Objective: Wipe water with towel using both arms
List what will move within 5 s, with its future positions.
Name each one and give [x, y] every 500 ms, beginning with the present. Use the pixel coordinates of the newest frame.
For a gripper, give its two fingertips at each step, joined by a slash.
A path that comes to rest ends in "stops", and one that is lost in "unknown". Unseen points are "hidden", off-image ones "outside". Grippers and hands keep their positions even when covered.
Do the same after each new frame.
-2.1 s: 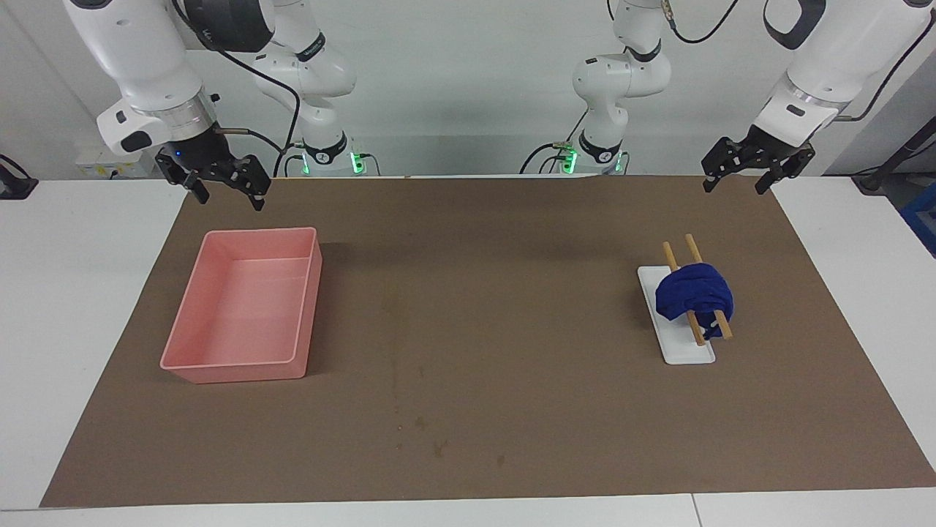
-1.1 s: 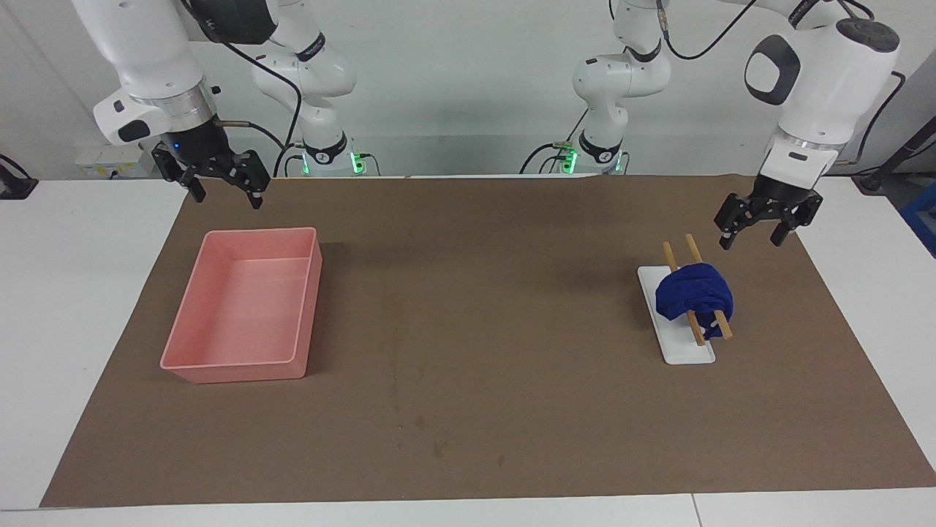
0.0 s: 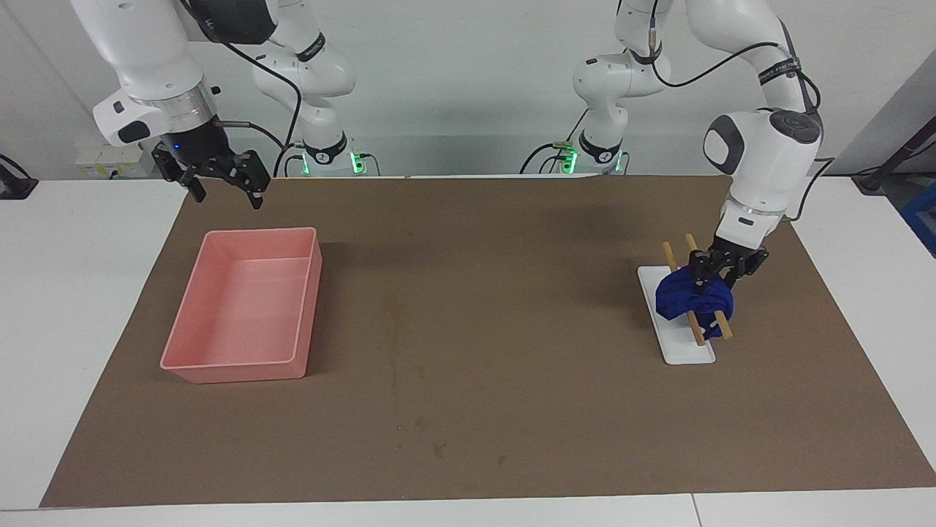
dark blue towel: [695, 296] [700, 297] [703, 269] [624, 243] [574, 225] [507, 220] [494, 221] [494, 219] [494, 218] [488, 222] [464, 239]
robot's left gripper: [700, 292]/[728, 288] [716, 291]/[724, 291] [714, 263]/[720, 261] [645, 237]/[646, 232] [582, 211]/[580, 205] [523, 207]/[520, 202] [508, 205]/[506, 200] [505, 201]/[503, 196] [507, 202]/[505, 197] [521, 205]/[509, 186] [582, 228]/[566, 205]
robot's right gripper: [204, 198]/[257, 204] [204, 198]/[257, 204] [214, 199]/[266, 204] [285, 193]/[326, 206] [381, 187]/[402, 208] [451, 186]/[464, 213] [473, 181]/[483, 209] [485, 197]/[495, 224] [495, 212]/[500, 225] [489, 221]/[491, 228] [450, 247]/[453, 253]

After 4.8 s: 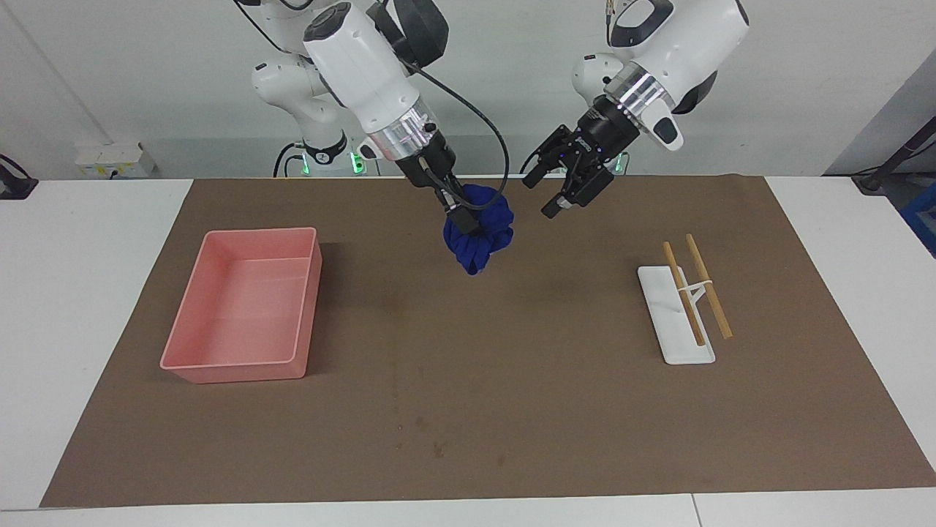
dark blue towel: [478, 228] [441, 257] [410, 267] [389, 275] [387, 282] [386, 295] [389, 305] [396, 306] [367, 272] [292, 270] [269, 283]
robot's left gripper: [565, 221]/[544, 193] [627, 240]/[617, 221] [649, 235]/[671, 221] [664, 220]/[710, 215] [672, 220]/[722, 219] [681, 206]/[729, 206] [683, 188]/[732, 189] stops
robot's right gripper: [467, 236]/[469, 242] [425, 274]/[430, 279] [404, 277]/[410, 282] [387, 267]/[394, 271] [391, 274]/[398, 278] [389, 290]/[397, 293] [392, 301]/[399, 303] [396, 302]/[404, 304] [370, 267]/[378, 270] [284, 265]/[293, 268] [265, 282]/[275, 285]

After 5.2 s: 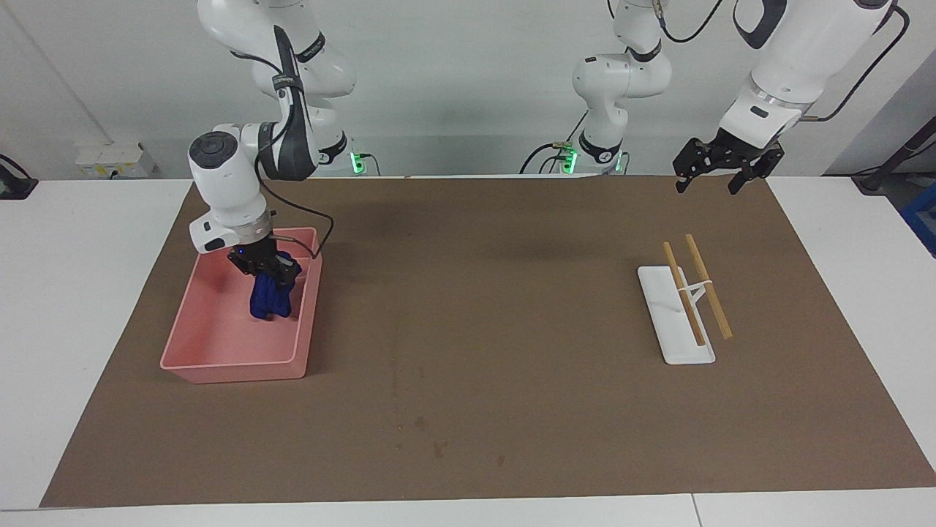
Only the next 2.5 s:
robot's right gripper: [268, 286]/[280, 289] [227, 259]/[270, 269] [190, 202]/[242, 211] [192, 188]/[247, 193] [200, 192]/[254, 196] [202, 195]/[255, 199]

